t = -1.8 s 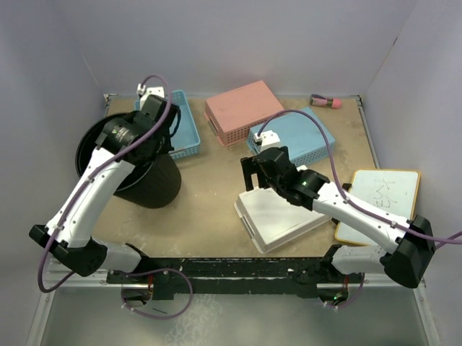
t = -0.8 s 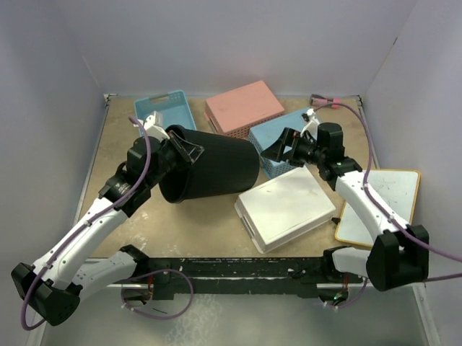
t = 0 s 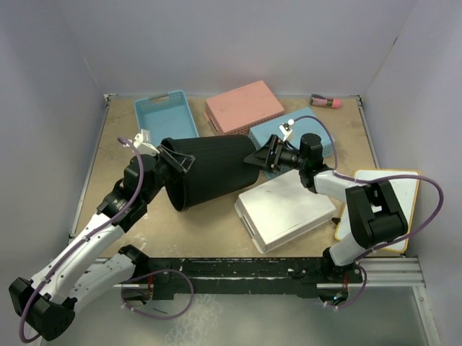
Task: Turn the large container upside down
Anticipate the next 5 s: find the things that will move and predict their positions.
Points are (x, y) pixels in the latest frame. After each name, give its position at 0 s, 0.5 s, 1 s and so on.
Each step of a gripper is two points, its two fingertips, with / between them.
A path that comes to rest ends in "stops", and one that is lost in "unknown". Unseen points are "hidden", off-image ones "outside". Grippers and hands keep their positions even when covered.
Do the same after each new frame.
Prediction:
large black bin: (211, 170) (211, 171) (207, 173) (205, 175) (202, 176) (201, 175) (199, 173) (197, 171) (198, 170) (199, 169) (200, 166)
robot's left gripper: (192, 159)/(194, 158) (183, 172)/(197, 165) (168, 178)/(185, 171) (160, 181)/(177, 175) (158, 180)/(166, 177) (163, 177)/(166, 177) (165, 177)/(167, 176) (166, 178)/(168, 177) (168, 177)/(170, 176) stops
robot's right gripper: (244, 159)/(252, 165) (246, 158)/(255, 162) (245, 159)/(255, 163) (240, 159)/(250, 163) (238, 159)/(248, 162) (234, 159)/(243, 161) (233, 152)/(239, 145) (233, 162)/(247, 163) (231, 161)/(244, 160) (234, 152)/(249, 152) (229, 151)/(242, 152)

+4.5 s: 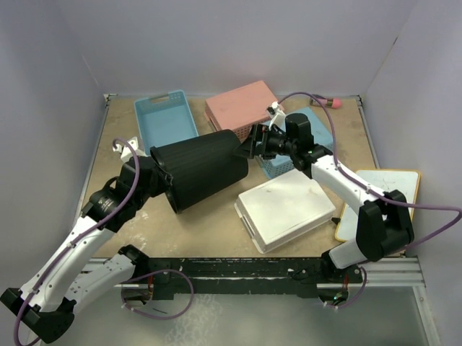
large black bin: (199, 169) (200, 166) (200, 159) (197, 154) (194, 157) (192, 161) (180, 161) (174, 155) (173, 157) (162, 158) (143, 159)
light blue perforated basket: (167, 126) (167, 125) (167, 122) (167, 120) (167, 118) (167, 118) (167, 116) stops
robot's left gripper: (168, 177)/(170, 176) (171, 178)/(172, 177) (169, 180)/(171, 179) (168, 184)/(170, 183) (171, 202)/(172, 201) (176, 208)/(177, 207) (171, 202)/(178, 194) (144, 183)/(158, 171) (133, 168)/(151, 156) (133, 159)/(152, 148) (160, 131)/(183, 123)
robot's right gripper: (234, 152)/(249, 152) (229, 151)/(242, 152) (231, 142)/(242, 139) (228, 142)/(238, 137) (216, 159)/(221, 149) (205, 171)/(207, 158) (192, 175)/(194, 163) (203, 157)/(218, 143) (224, 154)/(243, 155) (161, 178)/(178, 174) (237, 151)/(258, 151)

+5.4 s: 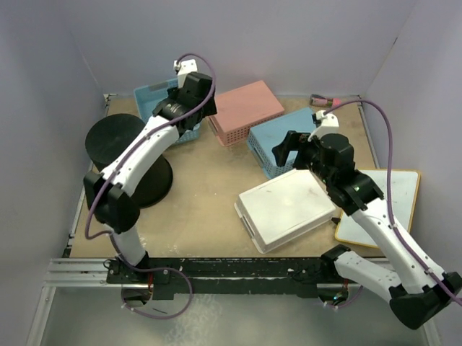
light blue perforated basket: (167, 113) (169, 113) (171, 112) (183, 111) (198, 124) (203, 146) (208, 169) (203, 177) (195, 191) (197, 200) (192, 206)
robot's left gripper: (185, 110)/(207, 106) (193, 122)/(206, 119) (198, 124)/(199, 124) (197, 102)/(198, 102) (213, 141)/(214, 141) (212, 166)/(212, 165) (206, 179)/(206, 178) (191, 170)/(201, 164) (178, 178)/(193, 173) (192, 186)/(210, 186) (217, 214)/(221, 216)
robot's right gripper: (273, 148)/(299, 148) (273, 160)/(299, 159) (273, 162)/(299, 160) (268, 162)/(293, 161) (270, 158)/(296, 157) (270, 158)/(296, 157) (261, 160)/(285, 158) (257, 160)/(281, 158) (256, 161)/(280, 159) stops

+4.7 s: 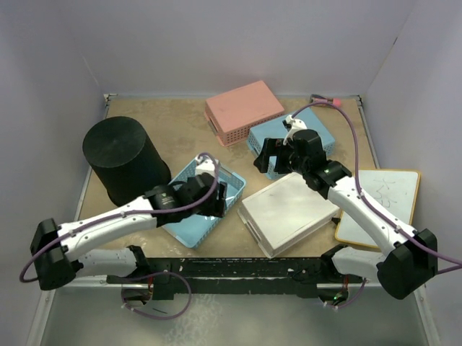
light blue perforated basket: (199, 201) (186, 210) (189, 206) (209, 190) (225, 183) (231, 186) (227, 188) (220, 189) (214, 190) (208, 190) (201, 190)
robot's left gripper: (206, 203)/(225, 206) (220, 214)/(221, 214) (219, 214)/(223, 215) (231, 199)/(233, 200) (234, 177)/(235, 176) (231, 176)/(231, 176) (221, 183)/(229, 177) (213, 183)/(221, 179) (201, 182)/(202, 182) (198, 182)/(199, 182) (185, 183)/(186, 182)

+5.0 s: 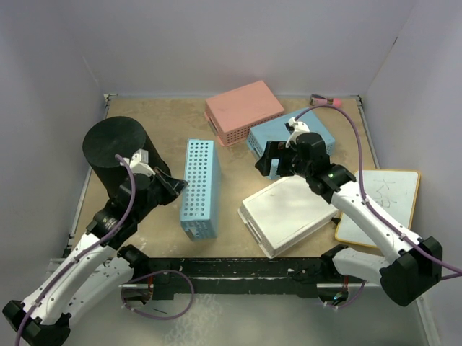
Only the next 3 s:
light blue perforated basket: (201, 190) (199, 186) (199, 196) (199, 197) (198, 191) (198, 182) (198, 180)
robot's left gripper: (184, 183)/(185, 182) (179, 179)/(180, 179) (174, 191)/(175, 191) (203, 205)/(221, 208) (202, 225)/(217, 230) (197, 176)/(225, 175) (189, 151)/(219, 143)
robot's right gripper: (256, 164)/(279, 163) (255, 165)/(278, 164) (255, 166)/(277, 164) (254, 167)/(276, 165) (254, 167)/(277, 165) (269, 159)/(295, 161) (316, 156)/(341, 169)

